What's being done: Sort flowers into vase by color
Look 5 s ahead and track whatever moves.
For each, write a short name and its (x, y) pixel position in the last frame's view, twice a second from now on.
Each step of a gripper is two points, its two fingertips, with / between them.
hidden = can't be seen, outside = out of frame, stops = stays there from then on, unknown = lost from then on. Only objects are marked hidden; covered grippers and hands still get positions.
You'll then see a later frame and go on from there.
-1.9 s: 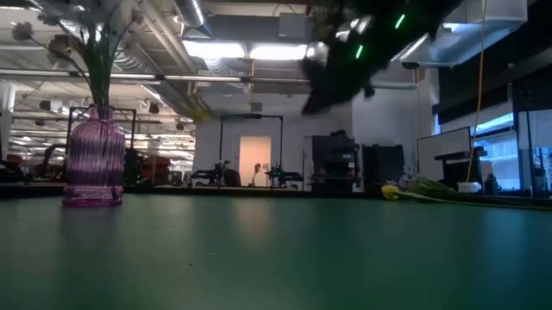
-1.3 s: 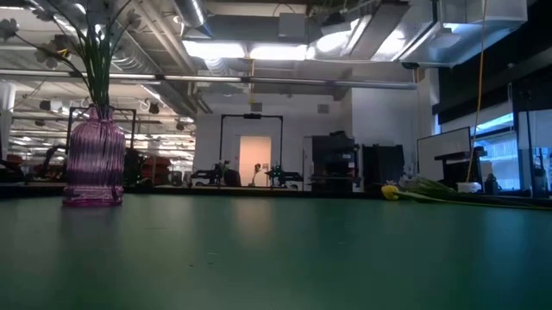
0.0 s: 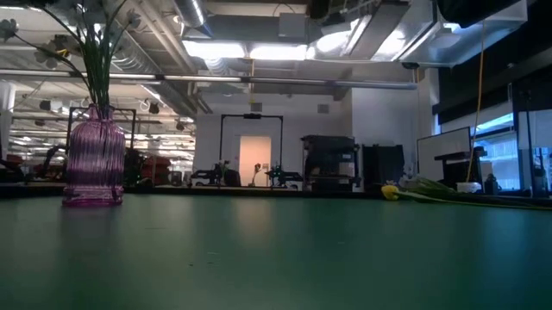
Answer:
purple ribbed glass vase: (95, 157) (95, 157) (95, 157) (95, 157) (105, 157) (117, 158) stops
white flower sprig with thin leaves: (86, 65) (86, 65) (86, 65) (86, 65) (91, 65) (96, 65) (104, 64) (104, 62) (101, 63) stops
yellow tulip with broad leaves: hidden hidden hidden (141, 47) (139, 47) (136, 47) (142, 30) hidden hidden (136, 53) (132, 50)
robot's left gripper: outside outside outside (154, 34)/(154, 34) (146, 52)/(146, 52) (154, 22)/(154, 22) outside outside outside (158, 21)/(158, 21) (155, 21)/(155, 21)

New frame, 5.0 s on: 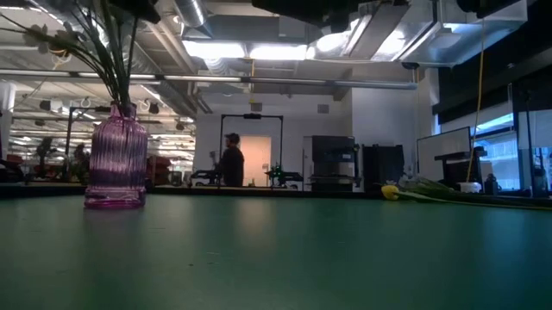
purple ribbed glass vase: (117, 158) (117, 156) (117, 156) (117, 156) (117, 156) (116, 155) (115, 155) (115, 155) (111, 154) (104, 154) (98, 153)
white flower sprig with thin leaves: (97, 65) (97, 64) (100, 61) (99, 62) (97, 64) (101, 61) (106, 57) (101, 57) (96, 57) (92, 58) (88, 58)
yellow tulip with broad leaves: (132, 50) (140, 54) (143, 49) (138, 50) (137, 54) (143, 53) (150, 51) (152, 55) (146, 59) (139, 63) (131, 66)
robot's left gripper: (155, 21)/(155, 21) (164, 33)/(164, 33) (169, 22)/(169, 22) (164, 18)/(164, 18) (153, 33)/(149, 29) (163, 28)/(153, 14) (180, 5)/outside (175, 15)/(174, 7) (168, 22)/(169, 20) (160, 14)/outside (185, 5)/outside
robot's right gripper: outside outside outside outside outside outside (233, 4)/(251, 24) (233, 13)/(251, 32) (232, 11)/(250, 32) (233, 12)/(251, 33) (234, 22)/(252, 40)

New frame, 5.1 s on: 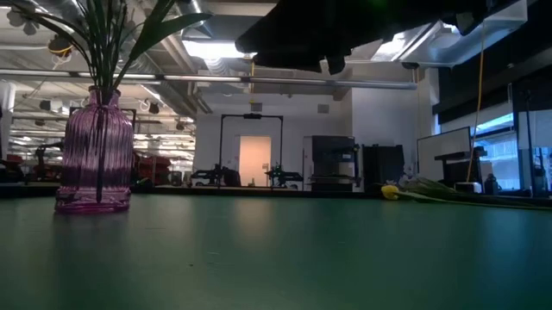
yellow tulip with long stem: (448, 197) (448, 197) (448, 197) (448, 197) (448, 197) (448, 197) (448, 197) (448, 197) (430, 192) (363, 137) (302, 61)
robot's right gripper: (235, 27)/(253, 44) (322, 15)/(338, 23) (269, 59)/(282, 76) outside outside (184, 4)/(200, 25) (318, 82)/(332, 82) (398, 188)/(415, 181) (399, 196)/(406, 194) (307, 99)/(307, 100) outside

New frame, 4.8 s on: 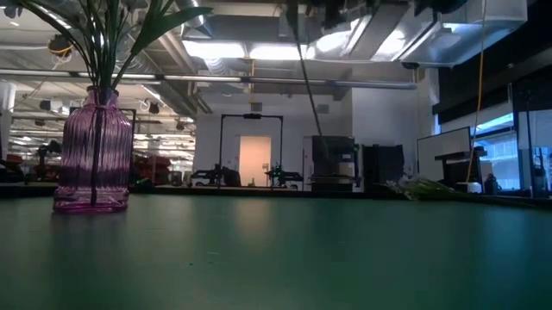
yellow tulip with long stem: (304, 65) (300, 55) hidden hidden (283, 48) (285, 50) hidden hidden hidden hidden (120, 26)

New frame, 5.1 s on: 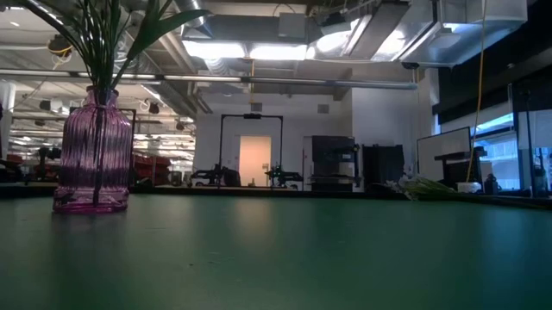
yellow tulip with long stem: (120, 26) (117, 43) (120, 48) (122, 52) (122, 56) stops
white flower bunch with green leaves: (444, 190) (444, 190) (444, 190) (444, 190) (444, 190) (431, 185) (410, 176) (388, 167) hidden hidden hidden
robot's right gripper: outside outside outside outside (307, 48)/(320, 61) (387, 136)/(407, 129) (444, 189)/(458, 177) (423, 187)/(425, 187) (316, 65)/(317, 66) outside outside

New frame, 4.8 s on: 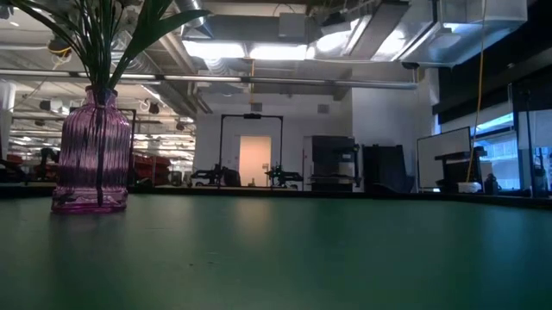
purple ribbed glass vase: (93, 152) (91, 153) (89, 154) (88, 154) (92, 154) (92, 154) (92, 155) (91, 155) (109, 156) (131, 156) (155, 156)
white flower sprig with thin leaves: (85, 59) (81, 60) (78, 61) (77, 62) (80, 62) (81, 62) (83, 63) (86, 64) (98, 66) (117, 64) (135, 60)
yellow tulip with broad leaves: (126, 67) (123, 69) (119, 71) (118, 73) (120, 75) (120, 76) (118, 79) (117, 79) (133, 81) (155, 81) (172, 79)
yellow tulip with long stem: (122, 57) (120, 59) (118, 61) (119, 62) (125, 62) (127, 62) (131, 65) (132, 65) (146, 67) (167, 68) (182, 68)
white flower bunch with green leaves: hidden hidden hidden hidden (147, 41) (130, 41) (109, 54) (105, 57) (122, 58) (147, 57) (162, 55)
robot's left gripper: outside outside outside outside (97, 11)/outside (82, 34)/(76, 20) (63, 98)/(55, 89) (78, 103)/(68, 92) (95, 126)/(89, 120) (124, 117)/(116, 110) (143, 109)/(130, 100)

